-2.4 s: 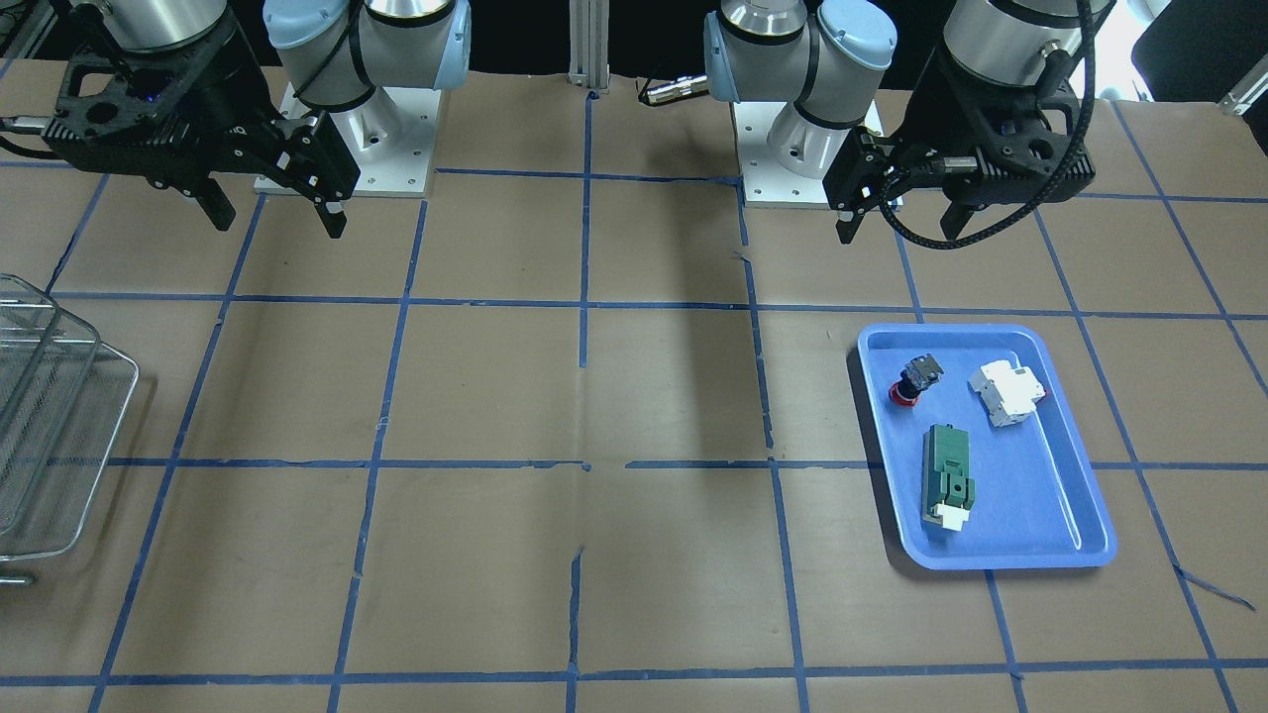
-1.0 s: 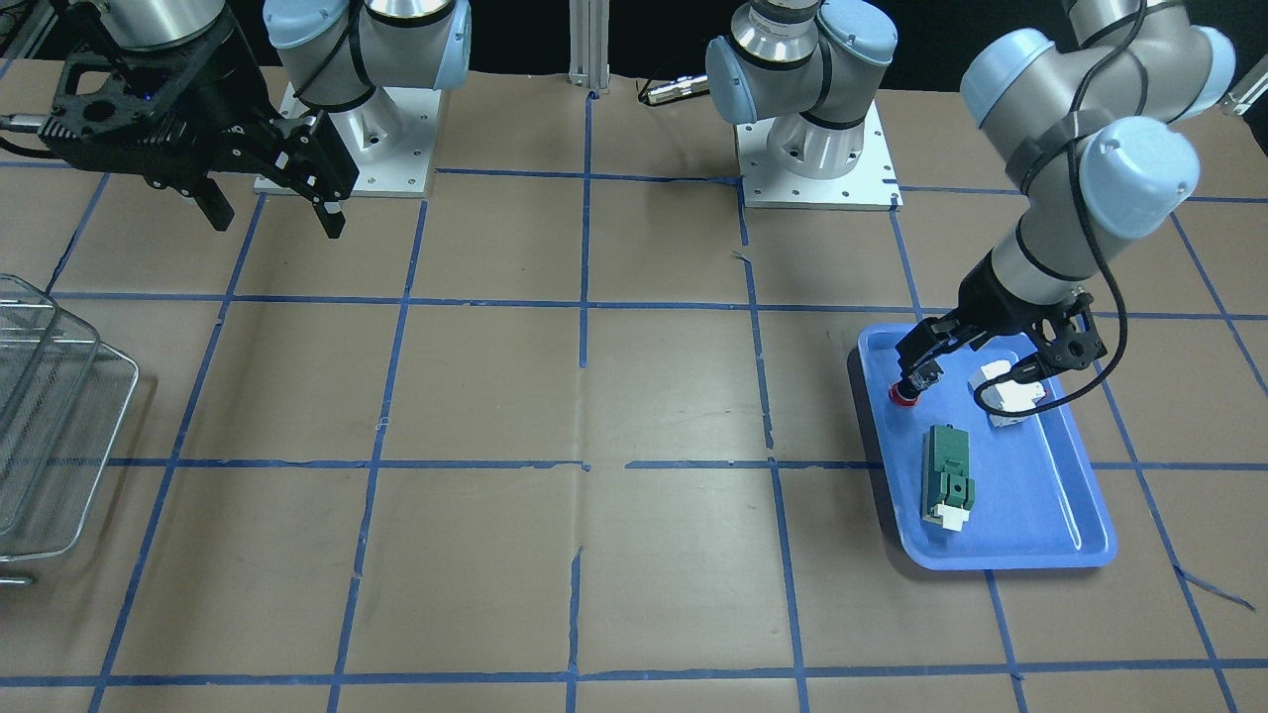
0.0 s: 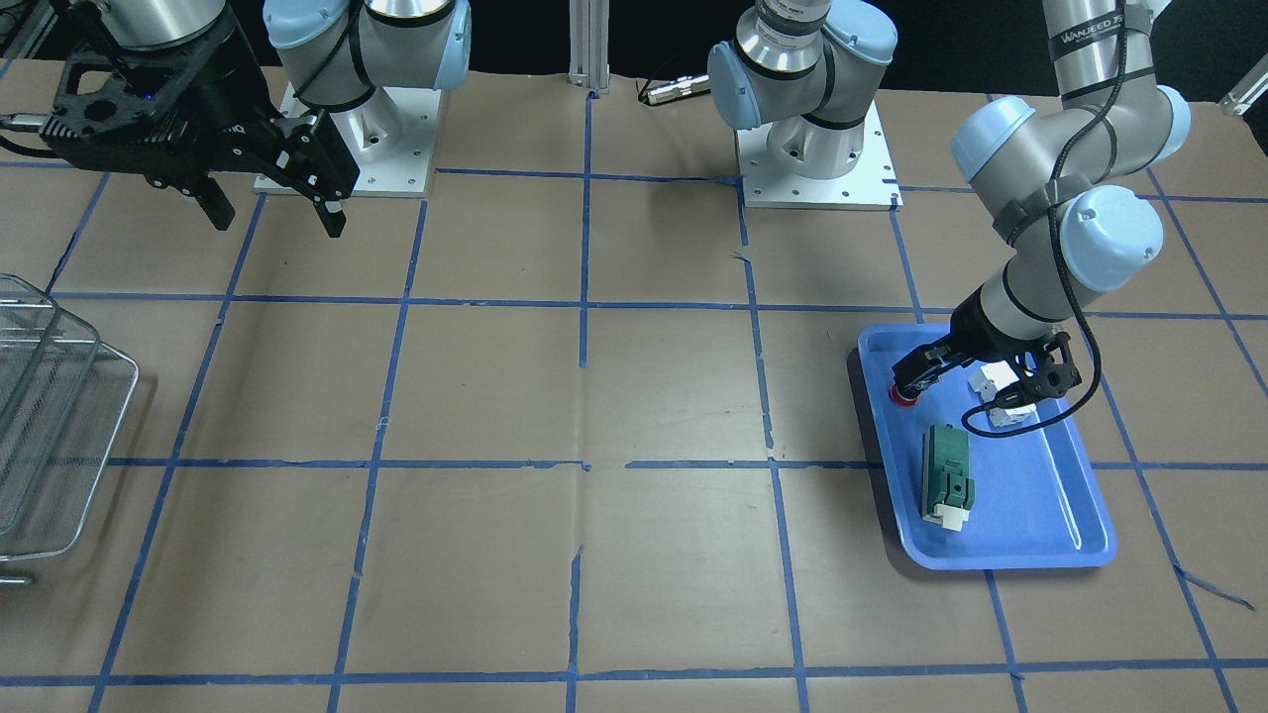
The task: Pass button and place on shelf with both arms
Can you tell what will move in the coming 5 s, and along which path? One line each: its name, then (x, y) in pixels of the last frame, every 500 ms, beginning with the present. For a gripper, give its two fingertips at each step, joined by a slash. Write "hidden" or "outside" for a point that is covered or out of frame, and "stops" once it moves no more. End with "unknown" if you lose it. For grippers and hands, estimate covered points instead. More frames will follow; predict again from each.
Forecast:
red-capped black push button: (915, 380) (917, 381) (913, 379) (807, 324) (664, 258) (531, 194) (471, 156) (466, 155) stops
robot's left gripper: (954, 362)/(901, 383) (935, 365)/(899, 380) (933, 369)/(913, 375) (859, 318)/(840, 319) (664, 245)/(644, 232) (539, 183)/(526, 158) (496, 164)/(491, 135) (494, 167)/(488, 138) (490, 161)/(484, 132) stops
robot's right gripper: (335, 230)/(235, 224) (334, 230)/(234, 223) (331, 228)/(229, 223) (321, 219)/(211, 223) (213, 222)/(96, 228) (117, 218)/(25, 238) (224, 171)/(188, 211) (265, 136)/(270, 195) (369, 109)/(369, 169) (425, 95)/(423, 159) (448, 101)/(443, 170)

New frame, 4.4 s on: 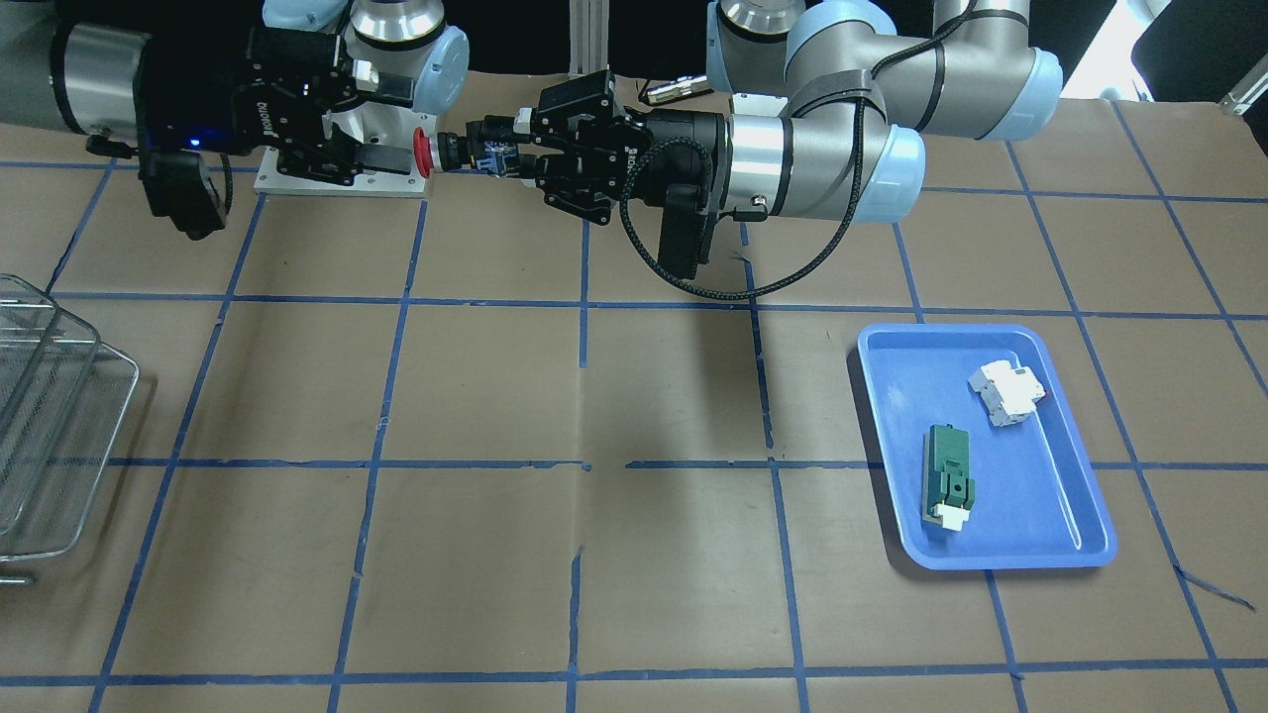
red-capped black push button: (462, 151) (461, 148) (460, 145) (459, 145) (453, 146) (416, 155) (380, 164) (263, 200) (71, 261) hidden hidden
robot's left gripper: (489, 160)/(483, 129) (488, 157)/(482, 126) (486, 155)/(481, 125) (486, 155)/(480, 124) (485, 155)/(480, 125) (490, 165)/(481, 116) (514, 180)/(497, 96) (624, 288)/(584, 239) (770, 340)/(708, 334) (919, 261)/(834, 274) (923, 230)/(828, 239)
robot's right gripper: (415, 97)/(413, 160) (450, 96)/(446, 165) (439, 112)/(433, 181) (454, 109)/(450, 153) (457, 118)/(455, 144) (455, 119)/(453, 145) (446, 122)/(443, 149) (264, 183)/(251, 208) (40, 256)/(7, 271) outside outside

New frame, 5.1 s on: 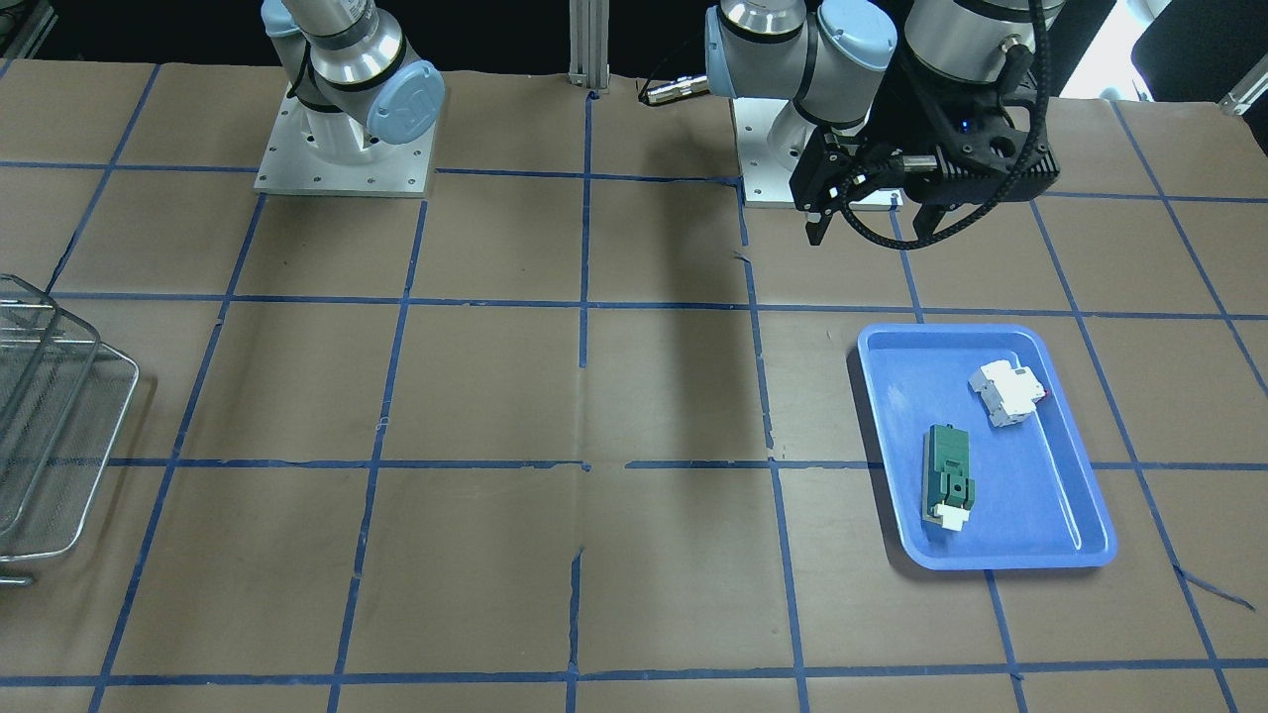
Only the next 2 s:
robot's right gripper: outside outside (28, 260)/outside (274, 224)/(166, 242) (344, 218)/(236, 222)

